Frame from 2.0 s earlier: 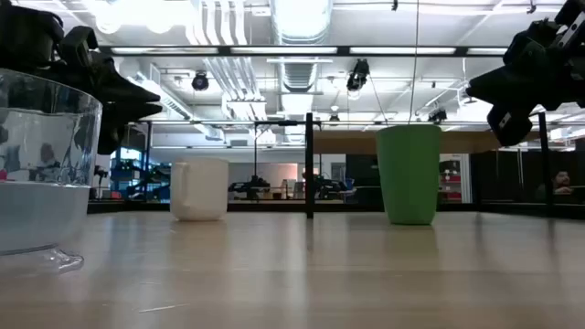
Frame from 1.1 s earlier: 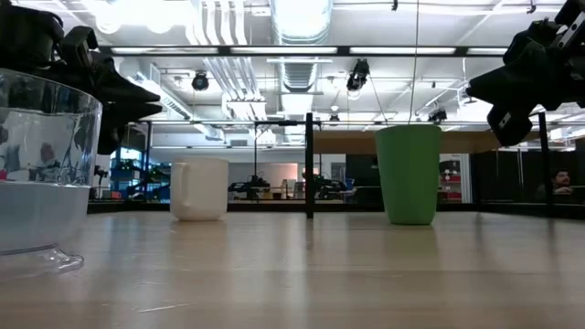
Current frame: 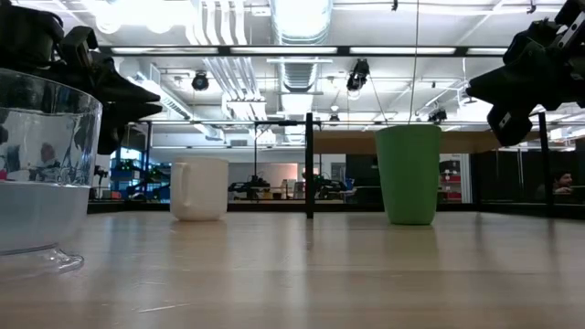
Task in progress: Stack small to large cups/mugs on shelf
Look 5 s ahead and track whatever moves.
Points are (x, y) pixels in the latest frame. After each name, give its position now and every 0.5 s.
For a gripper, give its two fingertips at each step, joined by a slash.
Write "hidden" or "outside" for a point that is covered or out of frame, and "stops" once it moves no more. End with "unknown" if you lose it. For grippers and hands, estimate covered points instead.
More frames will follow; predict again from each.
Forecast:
robot's left gripper: (159, 116)/(158, 109) (159, 116)/(158, 109) (160, 118)/(160, 111) (161, 120)/(161, 113) (172, 43)/(171, 35) (209, 5)/outside (210, 12)/(211, 6) (207, 6)/(207, 1) (206, 4)/outside outside outside
robot's right gripper: (469, 87)/(467, 91) (469, 87)/(467, 91) (467, 87)/(465, 92) (463, 84)/(462, 89) (471, 34)/(468, 40) outside outside outside/(435, 11) (434, 63)/(425, 74) (414, 108)/(408, 110) (409, 108)/(405, 113)

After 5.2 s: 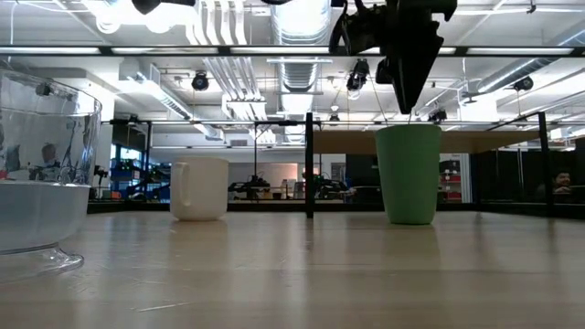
green cup: (409, 174) (409, 174) (409, 174) (433, 117) (452, 90) (466, 97) (472, 100) (476, 102) (471, 103) stops
robot's right gripper: (410, 106)/(406, 112) (410, 129)/(407, 133) (413, 147)/(412, 148) (437, 91)/(437, 91) (448, 65)/(448, 65) (455, 81)/(455, 81) (461, 85)/(462, 85) (465, 85)/(465, 85) (462, 89)/(466, 89) (464, 79)/(469, 80) (441, 19)/(445, 24)

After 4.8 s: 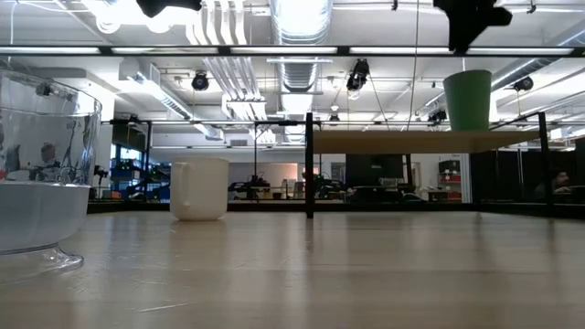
white mug: (199, 188) (199, 188) (199, 188) (199, 188) (199, 188) (199, 188) (234, 109) (269, 55) (320, 54) (360, 79) (370, 98)
robot's left gripper: (203, 5)/outside (192, 26)/(194, 20) (201, 59)/(204, 53) (213, 126)/(218, 123) (213, 156)/(218, 155) (213, 166)/(214, 166) (244, 93)/(244, 93) (273, 12)/(273, 12) (323, 26)/(323, 26) (357, 59)/(357, 59) (371, 71)/(371, 71)
robot's right gripper: (452, 51)/(458, 54) outside outside outside/(404, 9) (405, 1)/(405, 11) (405, 1)/(405, 11) (405, 1)/(405, 11) (421, 9)/(421, 19) (443, 22)/(443, 30) (449, 15)/(450, 23) (447, 30)/(448, 36)

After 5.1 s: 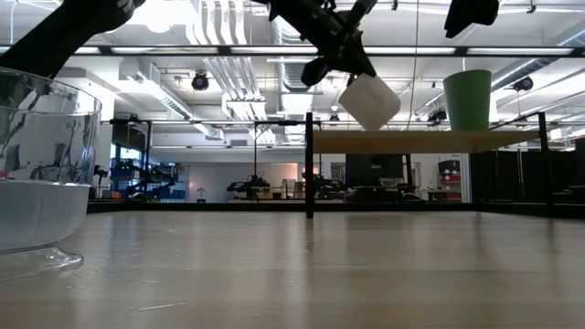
robot's left gripper: (371, 74)/(371, 74) (368, 81)/(368, 81) (369, 83)/(369, 83) (368, 86)/(371, 83) (367, 84)/(370, 81) (371, 79)/(374, 75) (372, 79)/(375, 76) (376, 77)/(378, 73) (379, 70)/(382, 67) (367, 61)/(370, 57) (331, 76)/(334, 74)
robot's right gripper: (447, 32)/(448, 38) (442, 30)/(443, 36) (431, 50)/(433, 54) (404, 76)/(407, 79) (398, 84)/(398, 84) (404, 87)/(404, 87) (401, 95)/(401, 95) (401, 105)/(401, 105) (409, 124)/(409, 124) (402, 66)/(402, 66) (379, 25)/(379, 25)

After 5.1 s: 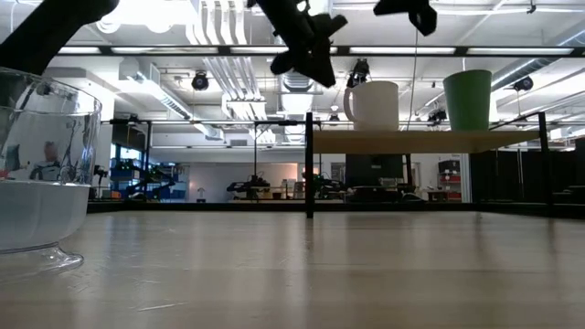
white mug: (374, 108) (377, 108) (385, 107) (388, 107) (389, 107) (391, 107) (399, 106) (406, 106) (407, 107) (411, 109) (412, 110)
robot's left gripper: (330, 84)/(332, 82) (342, 93)/(342, 93) (359, 90)/(359, 90) (362, 86)/(362, 86) (363, 86)/(363, 86) (364, 85)/(364, 85) (374, 98)/(374, 98) (379, 91)/(379, 91) stops
robot's right gripper: (375, 13)/(375, 13) outside outside (401, 35)/(401, 35) (384, 65)/(384, 65) (393, 78)/(394, 78) (408, 88)/(408, 88) (411, 92)/(411, 92) (409, 93)/(409, 93) (415, 97)/(415, 97) (406, 92)/(406, 92)

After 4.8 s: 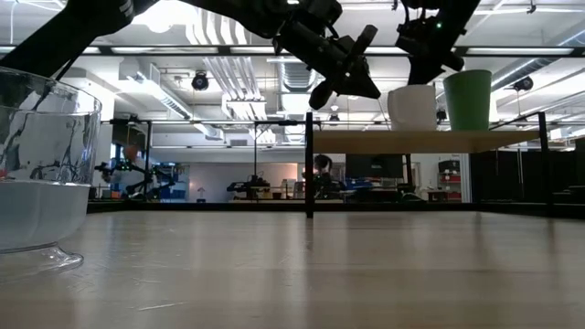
robot's left gripper: (377, 93)/(377, 93) (371, 87)/(371, 87) (319, 40)/(319, 40) (248, 4)/(248, 4) (178, 2)/outside outside (46, 67)/(42, 49) (24, 127)/(19, 115) (39, 109)/(35, 95) (47, 86)/(43, 71) (82, 101)/(78, 91)
robot's right gripper: (409, 94)/(409, 94) (402, 68)/(402, 68) (400, 5)/(400, 5) outside (398, 76)/(398, 79) (398, 134)/(397, 137) (394, 104)/(394, 109) outside outside stops

